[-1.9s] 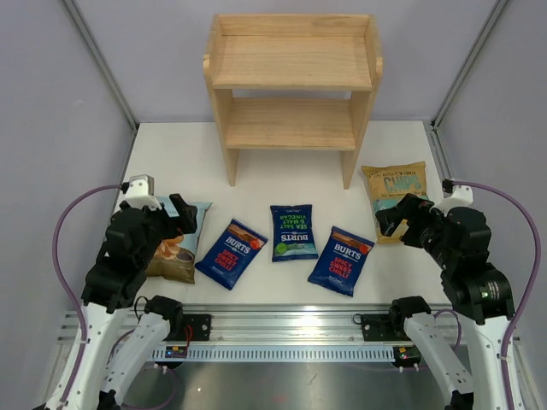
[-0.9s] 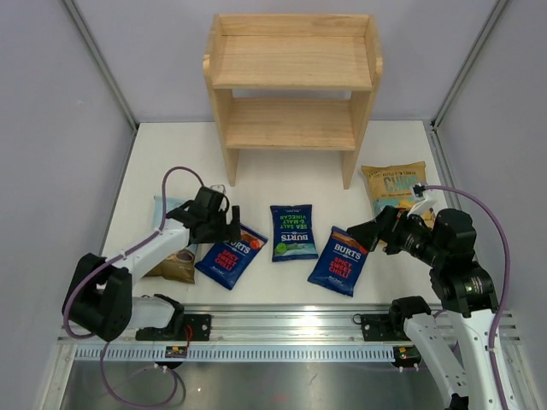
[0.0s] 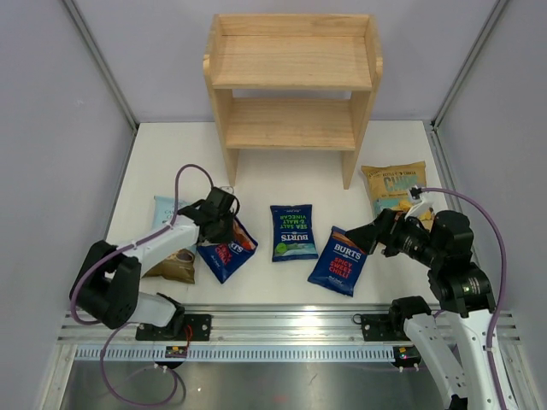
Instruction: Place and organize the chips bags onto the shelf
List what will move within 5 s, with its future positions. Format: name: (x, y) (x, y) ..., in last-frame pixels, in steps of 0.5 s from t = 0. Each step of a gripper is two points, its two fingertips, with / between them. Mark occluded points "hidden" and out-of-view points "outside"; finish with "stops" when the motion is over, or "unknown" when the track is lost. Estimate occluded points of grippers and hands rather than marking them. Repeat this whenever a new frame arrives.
blue Burts spicy sweet chilli bag: (227, 248) (242, 228) (247, 212) (243, 206) (242, 207) (247, 205) (265, 202) (278, 224) (284, 234) (283, 224) (265, 185)
robot's left gripper: (228, 240)/(229, 240) (242, 214)/(243, 214) (244, 198)/(244, 198) (239, 195)/(239, 194) (236, 197)/(237, 197) (237, 194)/(237, 194) (229, 187)/(252, 192) (263, 207)/(271, 234) (281, 224)/(280, 229) (275, 209)/(276, 212) (248, 178)/(249, 179)
robot's right gripper: (347, 232)/(367, 231) (309, 231)/(321, 232) (263, 235)/(279, 227) (251, 226)/(265, 214) (251, 220)/(268, 209) (245, 219)/(251, 215) (267, 213)/(267, 212) (295, 252)/(294, 250) (295, 253)/(294, 251) (296, 238)/(305, 215) (301, 208)/(308, 198)

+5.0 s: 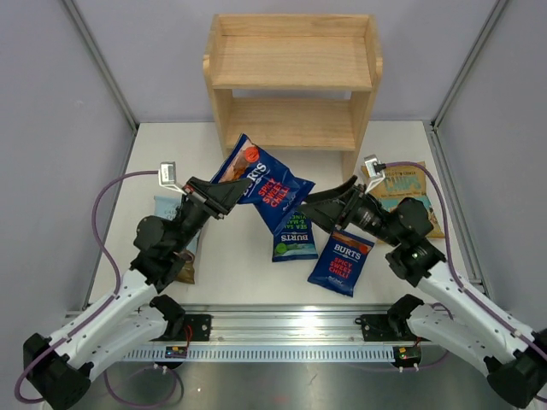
blue Burts spicy sweet chilli bag: (263, 182) (265, 174) (273, 179) (281, 185) (290, 165) (297, 110) (291, 71) (307, 58) (334, 56) (342, 58) (343, 60)
robot's left gripper: (248, 177)/(249, 178) (249, 170)/(249, 170) (258, 173)/(258, 173) (269, 177)/(268, 177) (234, 170)/(236, 170) (202, 175)/(221, 171) (164, 198)/(195, 199) (168, 215)/(199, 215) (172, 218)/(203, 219) stops
robot's right gripper: (298, 206)/(304, 197) (277, 197)/(279, 190) (279, 190)/(280, 188) (289, 201)/(290, 200) (299, 187)/(300, 186) (307, 129)/(309, 130) (294, 79)/(296, 82) (300, 67)/(303, 71) (341, 59)/(342, 64) (343, 56)/(345, 73) (350, 73)/(352, 85)

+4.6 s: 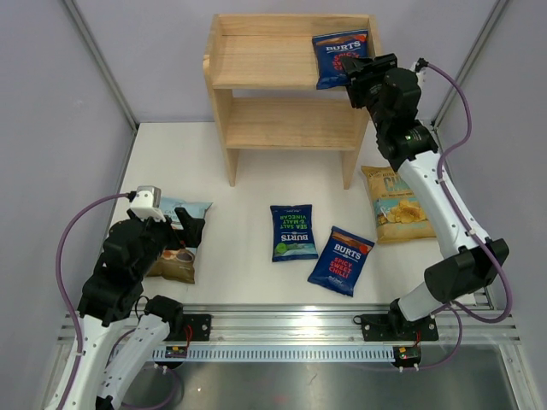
robot's left gripper: (172, 219)/(203, 219) (172, 219)/(203, 219) (172, 219)/(203, 219) (172, 219)/(203, 219) (172, 219)/(203, 219) (172, 219)/(204, 219) (205, 213)/(230, 211) (247, 218)/(266, 213) (264, 234)/(281, 227) (276, 232)/(287, 227) (277, 231)/(277, 231)
robot's right gripper: (344, 59)/(347, 76) (350, 80)/(351, 86) (349, 78)/(349, 82) (349, 76)/(349, 80) (348, 68)/(348, 77) (355, 67)/(354, 86) (363, 121)/(365, 139) (352, 152)/(368, 161) (323, 208)/(336, 209) (323, 213)/(336, 212) (323, 217)/(336, 217)

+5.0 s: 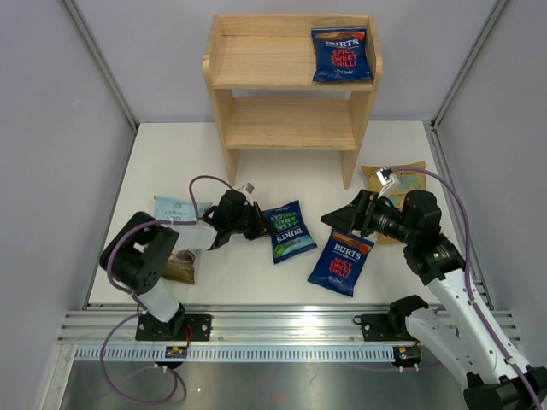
blue-green Burts sea salt and vinegar bag: (288, 231) (274, 207) (262, 199) (261, 202) (261, 207) (264, 204) (267, 195) (266, 174) (263, 168) (265, 172) (257, 176)
robot's left gripper: (276, 230)/(276, 230) (260, 207)/(260, 207) (249, 202)/(249, 202) (250, 204)/(250, 204) (255, 210)/(256, 210) (250, 207)/(254, 210) (206, 202)/(229, 202) (185, 201)/(215, 192) (214, 197)/(220, 190) (232, 182)/(225, 174) (228, 173)/(225, 172)
robot's right gripper: (323, 217)/(335, 218) (308, 216)/(318, 225) (285, 202)/(291, 213) (276, 196)/(283, 209) (274, 200)/(280, 211) (275, 201)/(276, 204) (281, 191)/(281, 191) (281, 167)/(281, 167) (278, 162)/(278, 162) (280, 167)/(280, 167) (276, 175)/(276, 174)

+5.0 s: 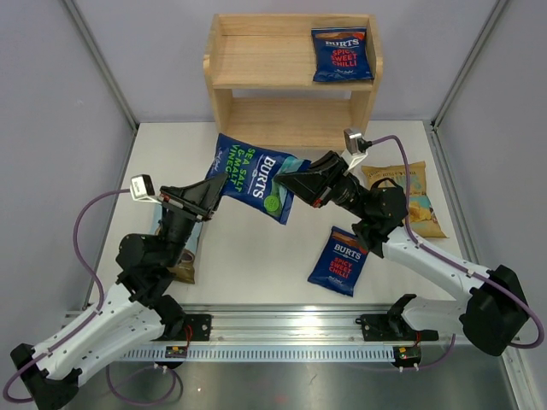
blue-green Burts sea salt and vinegar bag: (256, 176) (257, 176) (256, 174) (258, 161) (261, 132) (272, 81) (281, 53) (287, 44) (289, 48) (291, 53) (291, 53)
robot's left gripper: (227, 173)/(225, 172) (233, 170)/(234, 172) (236, 169)/(237, 172) (233, 163)/(237, 165) (185, 156)/(206, 154) (151, 187)/(182, 187) (162, 211)/(193, 212) (161, 217)/(191, 218) (162, 216)/(192, 218) (164, 216)/(194, 218) (164, 216)/(198, 218)
robot's right gripper: (276, 175)/(276, 174) (275, 182)/(274, 178) (267, 183)/(266, 183) (273, 181)/(273, 181) (277, 158)/(277, 159) (283, 88)/(283, 89) (282, 57)/(282, 58) (293, 53)/(294, 58) (293, 49)/(296, 67) (296, 55)/(301, 77) (291, 65)/(298, 90)

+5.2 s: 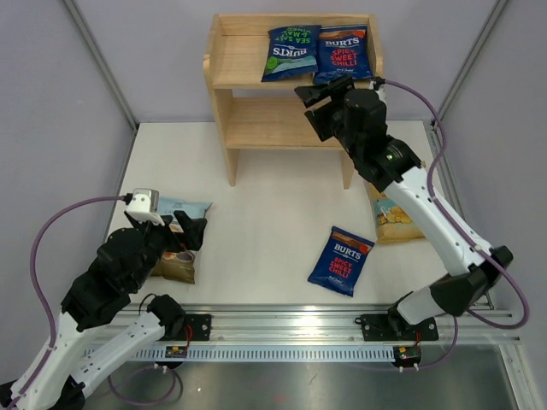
blue Burts spicy sweet chilli bag: (341, 261) (341, 261) (341, 261) (341, 261) (337, 259) (332, 256) (331, 248) (327, 228) (311, 204) (293, 188) (288, 182)
robot's left gripper: (173, 216)/(206, 219) (219, 220)/(245, 226) (215, 223)/(241, 232) (205, 232)/(232, 243) (206, 233)/(231, 246) (207, 232)/(232, 245) (218, 234)/(242, 242) (239, 233)/(258, 230) (256, 229)/(266, 215) (263, 219)/(268, 204) (267, 209)/(272, 201)
robot's right gripper: (298, 89)/(308, 112) (315, 133)/(340, 140) (344, 206)/(369, 218) (354, 233)/(377, 250) (352, 244)/(366, 260) (354, 254)/(355, 255) (352, 246)/(352, 246) (352, 221)/(352, 221) (332, 195)/(332, 195) (313, 180)/(313, 180) (306, 174)/(306, 174)

